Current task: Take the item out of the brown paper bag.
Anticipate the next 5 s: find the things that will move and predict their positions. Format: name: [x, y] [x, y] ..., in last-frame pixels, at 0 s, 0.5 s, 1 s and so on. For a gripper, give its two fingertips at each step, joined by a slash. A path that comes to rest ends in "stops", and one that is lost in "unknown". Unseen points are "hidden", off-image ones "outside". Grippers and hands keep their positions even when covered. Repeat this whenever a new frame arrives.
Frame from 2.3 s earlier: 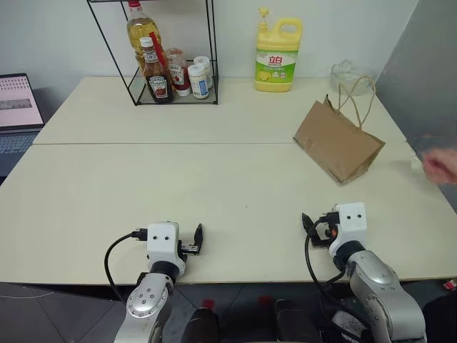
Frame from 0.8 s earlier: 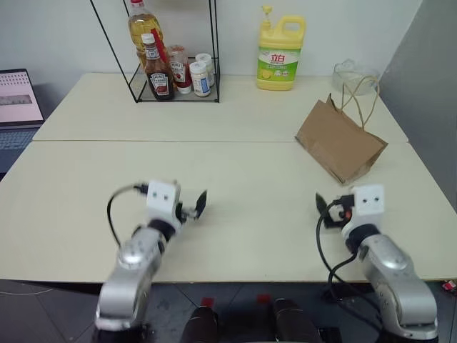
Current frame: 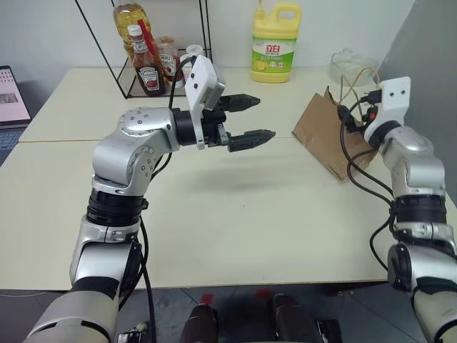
brown paper bag: [339, 139] [337, 135] [333, 132] [290, 129] [239, 126] [220, 131] [214, 131] [208, 131] [211, 139] [223, 142] [230, 145]
left gripper: [276, 134]/[261, 101] [269, 136]/[250, 107] [261, 131]/[241, 104] [242, 154]/[219, 131] [220, 183]/[193, 166] [213, 183]/[184, 170] [211, 181]/[181, 169] [208, 179]/[178, 169] [200, 177]/[168, 167] [199, 176]/[166, 166] [198, 168]/[166, 158]
right gripper: [338, 105]/[371, 98] [328, 94]/[349, 89] [328, 94]/[335, 91] [273, 81]/[277, 78] [206, 65]/[207, 61] [182, 67]/[183, 64] [173, 73]/[175, 69] [164, 79]/[166, 75] [174, 91]/[180, 85] [190, 101]/[202, 94] [210, 111]/[230, 99]

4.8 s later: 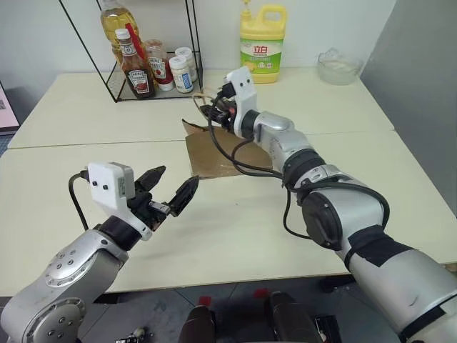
brown paper bag: [230, 144] [233, 145] [238, 145] [236, 152] [235, 164] [236, 183] stops
left gripper: [199, 176]/[166, 166] [196, 149]/[164, 137] [192, 116]/[162, 101] [207, 121]/[185, 102] [224, 155]/[213, 126] [219, 198]/[214, 168] [211, 213]/[216, 179] [217, 232]/[231, 195] [236, 234]/[248, 207] [250, 205]/[251, 201] [253, 190]/[253, 188]
right gripper: [200, 107]/[214, 99] [234, 126]/[254, 111] [272, 152]/[293, 130] [288, 158]/[316, 143] [302, 156]/[334, 144] [306, 158]/[336, 146] [303, 173]/[331, 158] [299, 195]/[322, 174] [297, 223]/[313, 197] [283, 252]/[284, 219] [252, 253]/[247, 230]

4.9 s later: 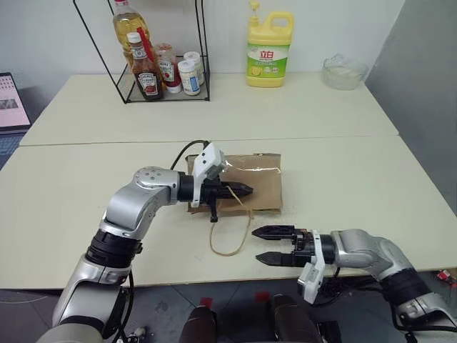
brown paper bag: [234, 185] [233, 183] [234, 182] [235, 182] [237, 181] [241, 180] stops
left gripper: [253, 191]/[253, 189] [255, 186]/[255, 184] [254, 164]/[254, 161] [253, 141]/[253, 138] [252, 129]/[252, 127] [252, 124]/[252, 121] [252, 123]/[252, 120] [250, 121]/[250, 118] [251, 120]/[251, 117] [253, 120]/[253, 117] [256, 120]/[256, 117]
right gripper: [256, 257]/[251, 233] [235, 236]/[229, 216] [237, 234]/[234, 221] [240, 232]/[239, 227] [250, 240]/[250, 229] [274, 262]/[273, 230] [243, 218]/[242, 207] [230, 187]/[231, 183] [238, 184]/[244, 173] [241, 190]/[248, 170] [239, 190]/[246, 169]

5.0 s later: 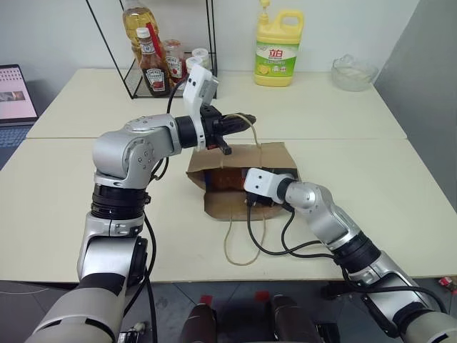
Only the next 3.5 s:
brown paper bag: [243, 181] [244, 183] [242, 181] [231, 180] [230, 181] [228, 181] [222, 179] [221, 179]
orange soda bottle: [241, 179] [239, 182] [246, 178] [293, 150] [327, 146] [325, 167] [323, 173] [323, 174]
left gripper: [256, 120]/[256, 117] [254, 119]/[254, 116] [242, 117]/[241, 114] [239, 117]/[238, 115] [237, 118]/[236, 115] [234, 117]/[233, 114] [218, 127]/[200, 119] [175, 181]/[147, 175]
right gripper: [239, 190]/[246, 169] [244, 197]/[251, 171] [259, 197]/[273, 162] [295, 172]/[314, 141] [320, 163]/[347, 142] [315, 178]/[339, 156] [310, 177]/[337, 159] [308, 193]/[340, 181]

